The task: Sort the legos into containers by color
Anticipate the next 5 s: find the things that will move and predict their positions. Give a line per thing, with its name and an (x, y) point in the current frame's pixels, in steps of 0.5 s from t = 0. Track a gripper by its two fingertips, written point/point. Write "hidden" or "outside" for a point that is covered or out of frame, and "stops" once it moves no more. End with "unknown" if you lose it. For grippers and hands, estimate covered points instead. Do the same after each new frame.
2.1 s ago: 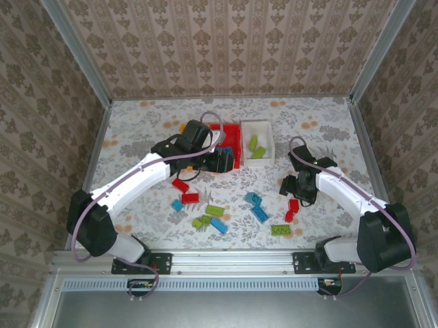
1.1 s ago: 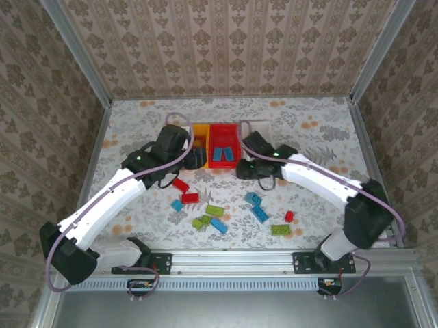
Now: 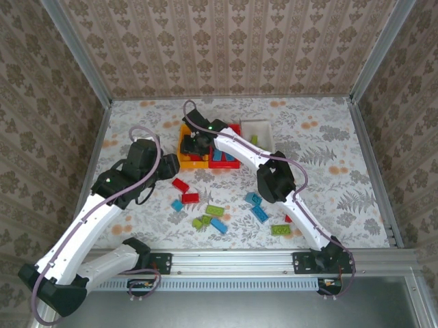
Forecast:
blue stepped lego brick: (253, 199) (253, 199) (253, 199) (253, 199) (253, 199) (253, 199) (253, 199) (254, 199) (254, 198) (253, 181) hidden
robot's left gripper: (159, 164)/(174, 160) (161, 163)/(175, 160) (169, 173)/(183, 172) (218, 192)/(228, 199) (262, 197)/(269, 209) (237, 188)/(251, 195) (237, 182)/(243, 201) (251, 184)/(251, 203) (252, 190)/(252, 205) (254, 190)/(254, 197) (233, 131)/(239, 136)
robot's right gripper: (185, 151)/(192, 152) (183, 151)/(194, 152) (196, 142)/(207, 141) (256, 172)/(268, 171) (287, 177)/(303, 179) (285, 182)/(301, 184) (284, 183)/(301, 185) (282, 183)/(299, 188) (280, 184)/(295, 190) (280, 182)/(295, 189) (267, 164)/(282, 167)

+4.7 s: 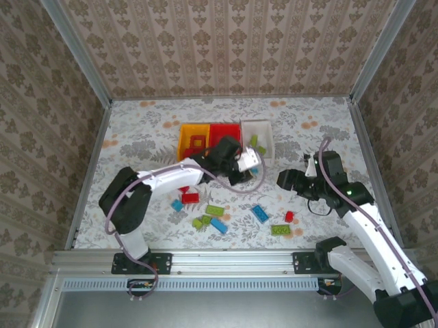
blue stepped lego brick: (252, 169) hidden hidden (229, 142) (229, 143) hidden (229, 143) stops
long green lego brick: (281, 230) (281, 230) (281, 230) (281, 230) (281, 230) (281, 230) (281, 231) (280, 233) (276, 224) (268, 183) (260, 136)
robot's left gripper: (248, 168)/(251, 175) (224, 128)/(231, 130) (223, 139)/(230, 140) (220, 143)/(231, 143) (220, 137)/(232, 137) (231, 177)/(240, 188) (231, 184)/(238, 198) (235, 186)/(241, 200) (236, 186)/(242, 200) (218, 150)/(230, 159) (221, 126)/(234, 130)
robot's right gripper: (279, 180)/(293, 186) (258, 151)/(273, 153) (258, 152)/(274, 153) (260, 154)/(276, 155) (264, 177)/(280, 178) (273, 207)/(289, 216) (280, 212)/(288, 229) (279, 220)/(285, 237) (278, 225)/(280, 233) (269, 172)/(272, 177) (258, 129)/(263, 131)

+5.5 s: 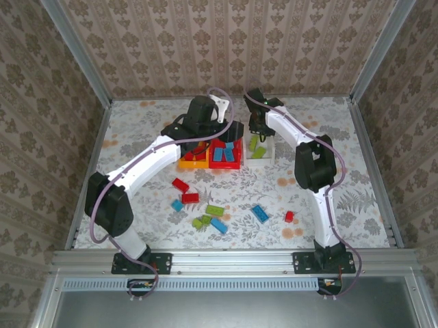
small blue lego brick: (177, 205) (177, 205) (177, 205) (177, 205) (177, 205) (178, 205) (188, 190) (207, 162) (223, 138) (222, 140) (221, 141)
robot's left gripper: (229, 126)/(242, 129) (228, 128)/(241, 131) (211, 138)/(224, 140) (164, 189)/(178, 182) (166, 210)/(177, 198) (171, 208)/(179, 198) (173, 206)/(177, 201) (189, 156)/(194, 152) (221, 135)/(227, 134) (216, 138)/(226, 137) (213, 140)/(224, 139)
robot's right gripper: (260, 131)/(265, 132) (255, 131)/(264, 133) (253, 116)/(263, 118) (224, 168)/(238, 162) (212, 199)/(222, 185) (209, 199)/(218, 185) (208, 198)/(218, 184) (226, 154)/(242, 146) (240, 136)/(259, 134) (246, 136)/(264, 135) (244, 140)/(262, 138)

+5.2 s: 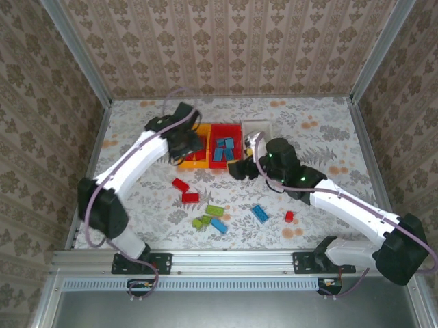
red lego brick: (180, 184) (180, 184) (181, 185) (186, 157) (192, 142) stops
robot's left gripper: (183, 154)/(197, 148) (176, 188)/(186, 177) (178, 189)/(184, 183) (180, 161)/(185, 158) (189, 138)/(195, 138) (187, 140)/(194, 141) (187, 140)/(197, 141) (179, 139)/(191, 138) (173, 185)/(185, 182) (172, 188)/(183, 185) (169, 188)/(180, 184)
robot's right gripper: (229, 162)/(245, 152) (212, 197)/(223, 180) (211, 195)/(222, 179) (215, 179)/(229, 165) (222, 149)/(238, 143) (224, 147)/(241, 142) (227, 154)/(244, 149) (223, 187)/(236, 172) (231, 216)/(236, 198) (225, 221)/(229, 203) (214, 214)/(219, 200)

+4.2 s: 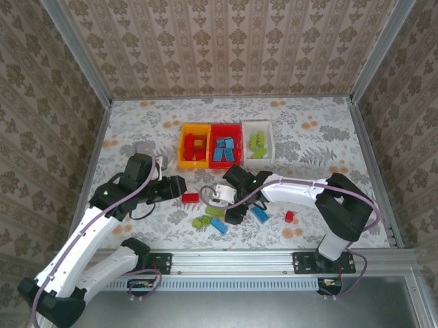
long green lego brick: (215, 210) (215, 210) (214, 205) (226, 187) (240, 167) (252, 148) (250, 149) hidden (250, 149) stops
robot's left gripper: (173, 188)/(184, 185) (171, 188)/(182, 185) (169, 188)/(180, 184) (173, 183)/(184, 179) (206, 152)/(217, 151) (228, 156)/(239, 158) (231, 164)/(242, 168) (268, 187)/(278, 195) (288, 200)/(301, 209) (276, 210)/(290, 217) (278, 210)/(290, 217)
robot's right gripper: (228, 218)/(232, 200) (220, 219)/(224, 202) (215, 211)/(218, 200) (218, 201)/(222, 194) (251, 146)/(257, 145) (249, 150)/(259, 152) (251, 142)/(263, 144) (287, 127)/(304, 131) (314, 138)/(336, 145) (319, 147)/(341, 155) (319, 153)/(341, 160)

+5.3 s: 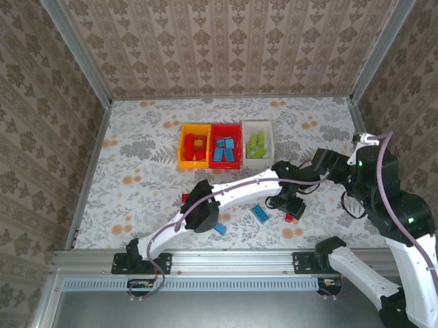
small red lego brick: (289, 217) (289, 217) (287, 215) hidden (191, 150) stops
robot's left gripper: (280, 209)/(293, 216) (281, 215)/(295, 222) (283, 216)/(288, 218) (230, 168)/(236, 169) (192, 152)/(197, 152) (191, 154)/(200, 154) (187, 151)/(199, 150) (157, 166)/(171, 162) (142, 203)/(156, 198) (146, 217)/(160, 212) (163, 205)/(175, 200)
robot's right gripper: (319, 152)/(342, 160) (318, 152)/(341, 159) (314, 153)/(337, 160) (283, 154)/(302, 155) (233, 169)/(250, 166) (231, 171)/(248, 167) (221, 196)/(237, 185) (204, 228)/(213, 209) (205, 229)/(213, 213) (205, 223)/(210, 213) (213, 193)/(219, 186)

